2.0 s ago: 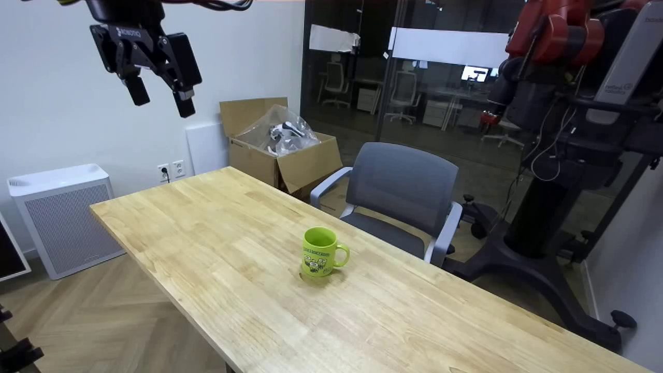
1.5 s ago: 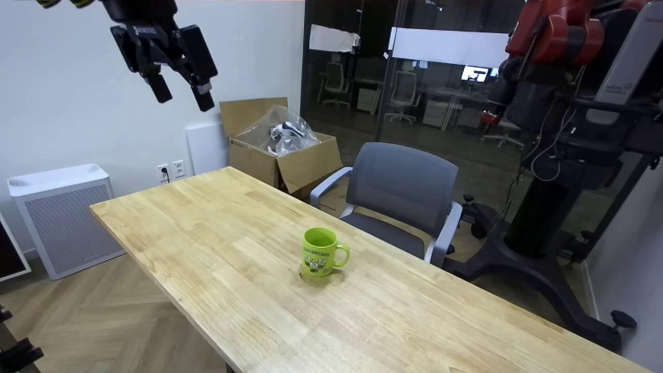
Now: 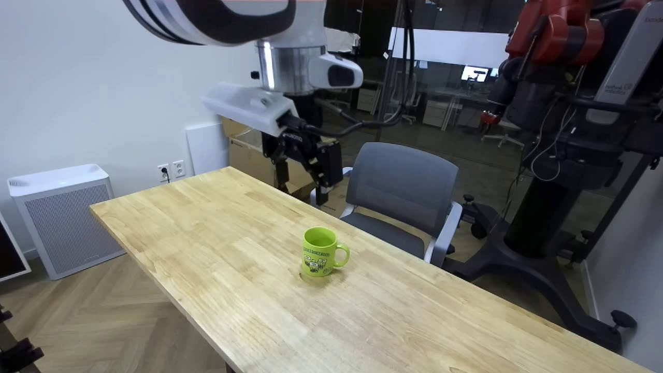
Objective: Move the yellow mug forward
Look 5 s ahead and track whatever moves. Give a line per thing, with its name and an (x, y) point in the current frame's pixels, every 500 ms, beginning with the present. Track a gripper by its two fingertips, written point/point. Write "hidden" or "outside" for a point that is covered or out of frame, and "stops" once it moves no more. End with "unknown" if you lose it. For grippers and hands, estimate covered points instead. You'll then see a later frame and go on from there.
gripper: (322, 201)/(286, 183) (333, 208)/(295, 191) (334, 214)/(296, 198) (350, 232)/(312, 223) (348, 237)/(311, 229) (345, 252)/(309, 244) (345, 254)/(309, 245) (367, 248)/(334, 236) (371, 250)/(340, 238) (359, 239)/(333, 226) (351, 243)/(329, 227)

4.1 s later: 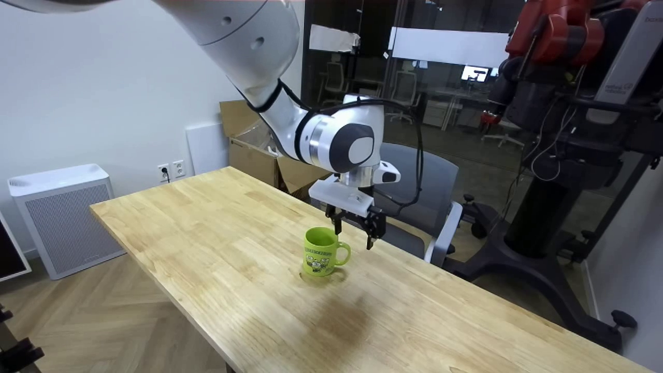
gripper: (368, 247)/(339, 234) (355, 239)/(330, 226) (350, 244)/(329, 228) (335, 244)/(320, 226) (324, 268)/(315, 244) (343, 272)/(331, 245) (344, 257)/(329, 230) (346, 243)/(330, 215) (335, 258)/(320, 230) (335, 268)/(320, 240) (334, 269)/(323, 250)

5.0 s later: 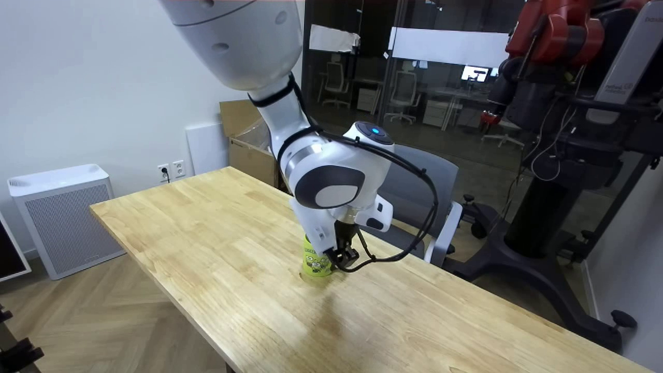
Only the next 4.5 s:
yellow-green mug: (323, 253) (318, 252) (302, 255) (271, 272) (288, 288) (304, 302) (311, 288) (313, 269) (297, 253) (292, 254)
gripper: (334, 269)/(323, 250) (328, 260)/(325, 256) (314, 264)/(312, 260) (271, 285)/(269, 281) (279, 309)/(278, 306) (306, 306)/(305, 303) (318, 301)/(318, 297) (308, 283)/(308, 279) (288, 251)/(288, 239) (293, 259)/(292, 236)

